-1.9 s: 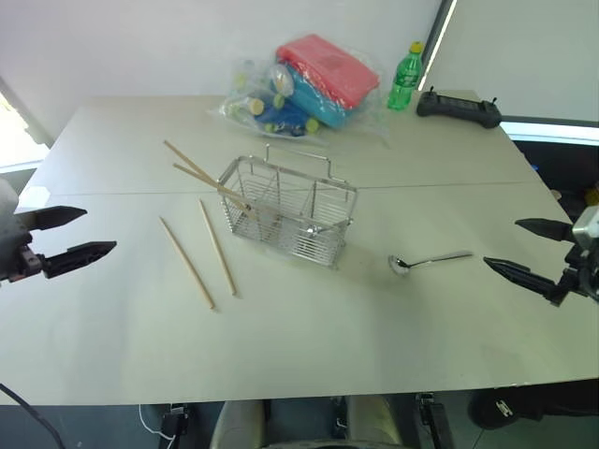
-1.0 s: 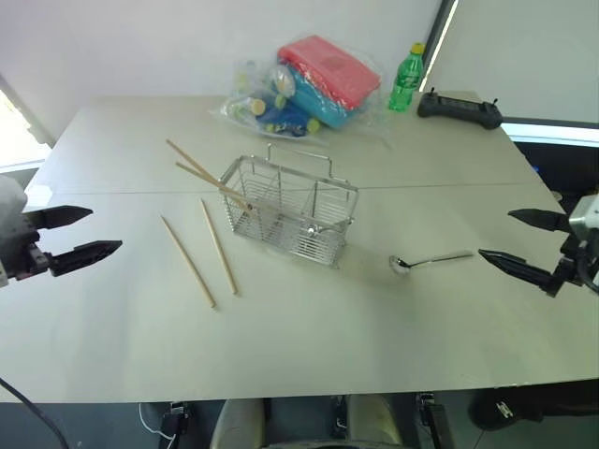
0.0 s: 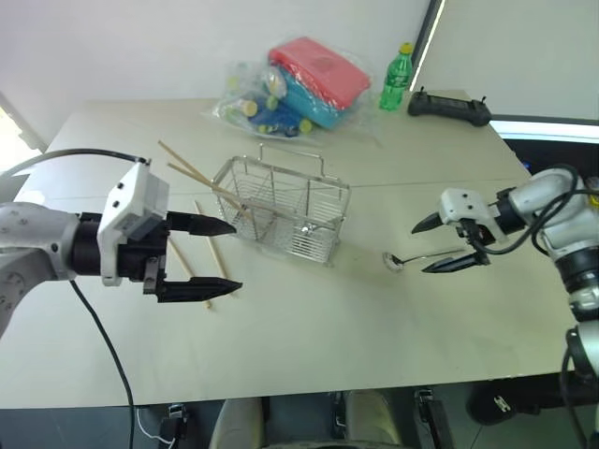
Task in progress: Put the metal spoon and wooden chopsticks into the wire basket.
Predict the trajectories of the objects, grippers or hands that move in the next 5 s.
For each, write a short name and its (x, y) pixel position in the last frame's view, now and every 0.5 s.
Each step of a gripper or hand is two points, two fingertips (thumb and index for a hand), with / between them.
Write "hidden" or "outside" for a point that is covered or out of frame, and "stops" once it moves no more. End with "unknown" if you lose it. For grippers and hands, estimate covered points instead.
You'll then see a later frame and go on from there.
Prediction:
metal spoon: (418, 258) (418, 258) (418, 257) (403, 249) (352, 118) (323, 113) (319, 159) (320, 209) (320, 228) (327, 227) (331, 227)
wooden chopstick: (183, 263) (183, 263) (183, 263) (183, 263) (183, 263) (183, 263) (184, 262) (185, 261) (185, 261) (193, 257) (194, 256)
wooden chopstick: (214, 247) (214, 247) (214, 247) (214, 247) (214, 247) (214, 247) (215, 246) (216, 245) (216, 245) (223, 242) (225, 241)
left gripper: (237, 230)/(243, 284) (243, 242)/(249, 300) (244, 232)/(248, 292) (234, 202)/(242, 258) (230, 187)/(241, 239) (229, 188)/(240, 241) (213, 143)/(229, 195) (193, 86)/(217, 136) (126, 92)/(135, 117) (100, 164)/(105, 171) (158, 204)/(168, 216)
right gripper: (411, 232)/(421, 270) (409, 240)/(416, 271) (411, 253)/(413, 262) (396, 246)/(397, 251) (346, 126)/(346, 133) (318, 117)/(318, 124) (352, 116)/(346, 140) (399, 107)/(386, 154) (422, 166)/(413, 223) (414, 207)/(406, 263) (399, 201)/(387, 254)

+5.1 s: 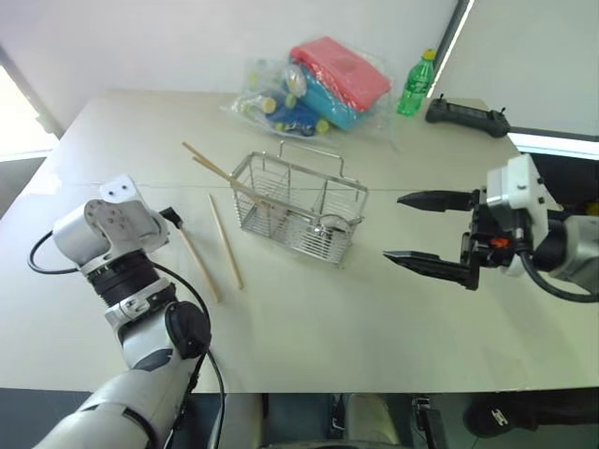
wooden chopstick: (195, 256) (201, 253) (205, 249) (194, 237) (142, 90) (237, 55) (267, 110) (270, 165) stops
left gripper: (169, 211)/(181, 224) (169, 213)/(188, 210) (174, 219)/(179, 219) (162, 204)/(166, 204) (109, 40)/(115, 40) (224, 0)/(231, 1) (264, 0)/(276, 3) (259, 17)/(290, 16) (233, 100)/(263, 99) (206, 183)/(235, 181) (204, 202)/(228, 200)
right gripper: (396, 200)/(383, 253) (391, 207)/(375, 258) (399, 203)/(380, 253) (399, 199)/(381, 249) (406, 207)/(386, 253) (408, 210)/(386, 256) (414, 205)/(390, 250) (413, 200)/(388, 244) (401, 204)/(378, 247) (388, 208)/(367, 249) (394, 208)/(370, 249)
human hand: outside outside outside outside outside outside outside outside outside (573, 199)/(563, 195) (561, 196)/(551, 189)

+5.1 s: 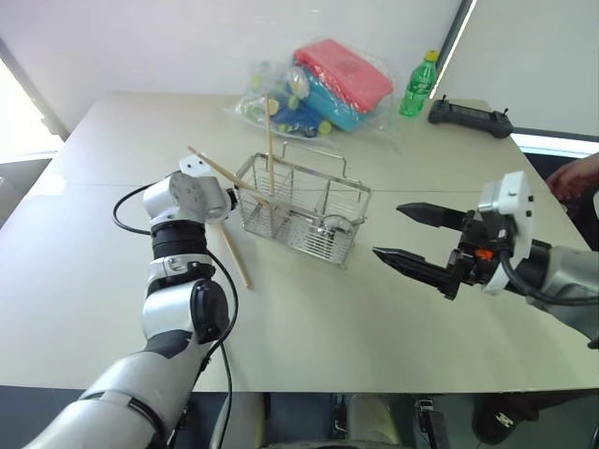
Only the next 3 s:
wooden chopstick: (229, 241) (227, 241) (127, 58) (203, 39) (264, 75) (260, 159) (257, 158)
left gripper: (205, 202)/(227, 200) (208, 206)/(213, 205) (91, 0)/(97, 0) (184, 0)/(191, 0) (261, 0)/(274, 0) (253, 0)/(299, 0) (159, 73)/(179, 120)
right gripper: (396, 208)/(372, 249) (399, 206)/(374, 246) (400, 198)/(376, 239) (404, 202)/(379, 241) (409, 203)/(383, 242) (411, 200)/(385, 239) (461, 174)/(435, 214)
human hand: (558, 195)/(548, 188) (594, 229)/(590, 223) outside outside outside outside outside

